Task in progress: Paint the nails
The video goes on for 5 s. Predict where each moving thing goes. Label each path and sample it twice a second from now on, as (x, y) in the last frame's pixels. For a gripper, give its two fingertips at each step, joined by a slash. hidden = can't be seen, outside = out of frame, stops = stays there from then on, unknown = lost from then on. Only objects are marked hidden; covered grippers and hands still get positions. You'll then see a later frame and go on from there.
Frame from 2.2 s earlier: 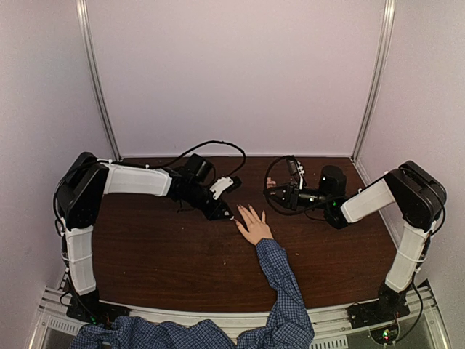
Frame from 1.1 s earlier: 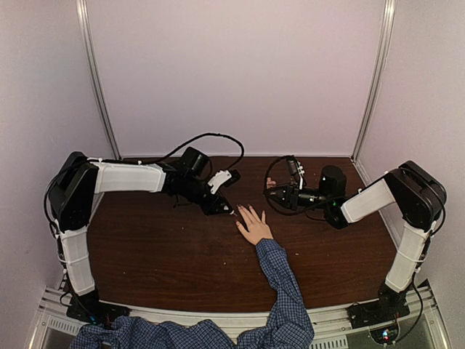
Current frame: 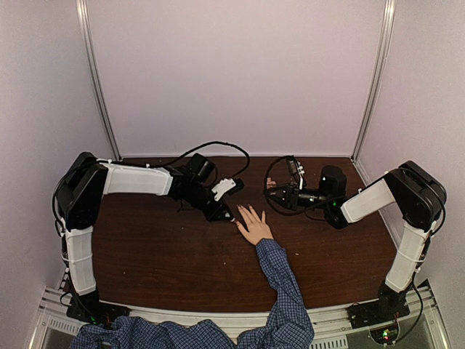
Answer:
robot's left gripper: (230, 216)/(232, 218) (231, 215)/(232, 218) (231, 216)/(233, 218) (231, 216)/(233, 218) (232, 215)/(233, 217) (230, 214)/(232, 216) (229, 213)/(231, 215) (229, 210)/(231, 212) (230, 205)/(231, 207) (231, 214)/(233, 216) (232, 215)/(234, 217)

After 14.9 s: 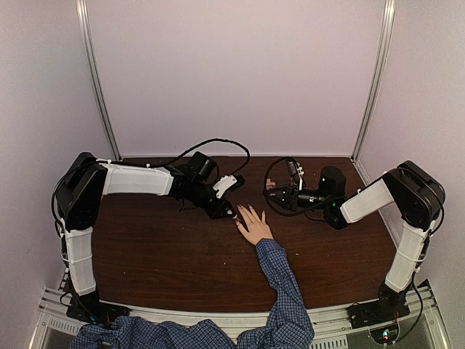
nail polish brush with white cap: (232, 214) (231, 216) (229, 216) (227, 216) (229, 216) (231, 217) (230, 216) (224, 207) (214, 191) (212, 199) (217, 215)
pink nail polish bottle: (270, 185) (270, 185) (270, 185) (270, 185) (270, 185) (270, 185) (270, 185) (271, 185) (273, 184) (270, 199) (271, 220)
robot's left gripper: (232, 213)/(234, 215) (231, 214)/(233, 216) (229, 215)/(231, 218) (227, 216)/(229, 218) (229, 213)/(230, 216) (231, 214)/(232, 216) (231, 216)/(233, 218) (225, 210)/(227, 212) (216, 193)/(218, 195) (199, 179)/(201, 181) (217, 212)/(218, 217)
robot's right gripper: (265, 193)/(266, 191) (265, 193)/(266, 191) (265, 193)/(266, 191) (265, 193)/(266, 191) (265, 193)/(266, 191) (265, 193)/(266, 191) (265, 193)/(266, 191) (265, 193)/(266, 191) (267, 195)/(268, 194) (259, 192)/(260, 187) (266, 233)/(267, 226)

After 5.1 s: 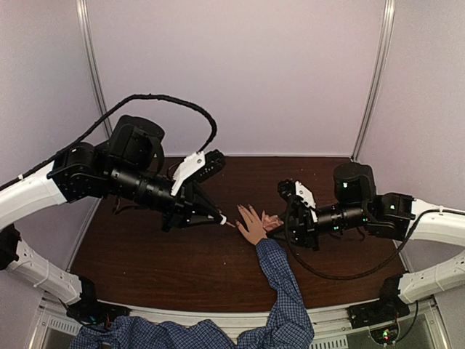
nail polish brush with white cap: (219, 218) (236, 222) (247, 225) (250, 226) (252, 228) (252, 227) (252, 226) (251, 226) (250, 226) (252, 228) (253, 230)
pink nail polish bottle: (272, 223) (272, 235) (273, 241) (272, 240) (270, 238) (270, 239) (270, 240) stops
robot's left gripper: (220, 214)/(221, 219) (241, 219)/(242, 225) (250, 223)/(252, 229) (250, 221)/(251, 226) (254, 225)/(255, 230) (251, 224)/(253, 229) (253, 224)/(255, 229) (252, 224)/(254, 230) (251, 223)/(253, 229) (252, 225)/(253, 230) (255, 228)/(256, 233)
robot's right gripper: (267, 236)/(268, 229) (266, 252)/(267, 244) (268, 251)/(269, 243) (265, 249)/(266, 241) (263, 249)/(264, 240) (263, 249)/(264, 241) (263, 250)/(263, 242) stops

